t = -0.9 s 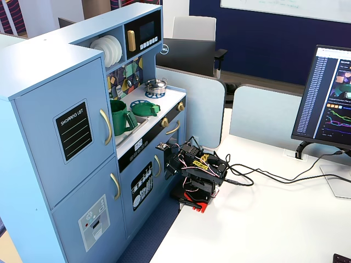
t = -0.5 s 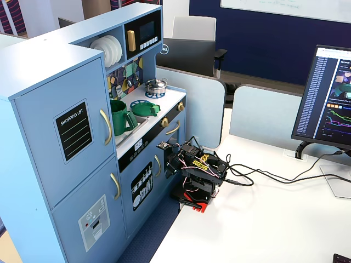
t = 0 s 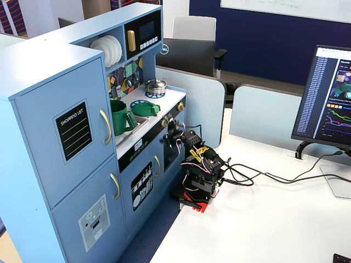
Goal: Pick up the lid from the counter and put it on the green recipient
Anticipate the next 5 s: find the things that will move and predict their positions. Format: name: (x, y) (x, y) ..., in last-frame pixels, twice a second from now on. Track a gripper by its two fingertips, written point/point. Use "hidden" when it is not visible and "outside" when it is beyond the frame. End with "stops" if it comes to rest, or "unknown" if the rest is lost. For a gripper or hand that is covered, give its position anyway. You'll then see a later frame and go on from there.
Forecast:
green lid: (145, 110) (145, 110) (145, 109) (144, 108) (144, 108) (133, 102) (121, 98) (117, 102) (116, 104) stops
black robot gripper: (160, 141)/(163, 141) (153, 125)/(159, 125) (147, 111)/(155, 111) (147, 110)/(154, 109) (148, 108)/(152, 106) (138, 102)/(141, 100) (126, 97)/(130, 95) (120, 101)/(124, 99) (118, 105)/(124, 98) (119, 114)/(128, 106) (144, 146)/(151, 147)

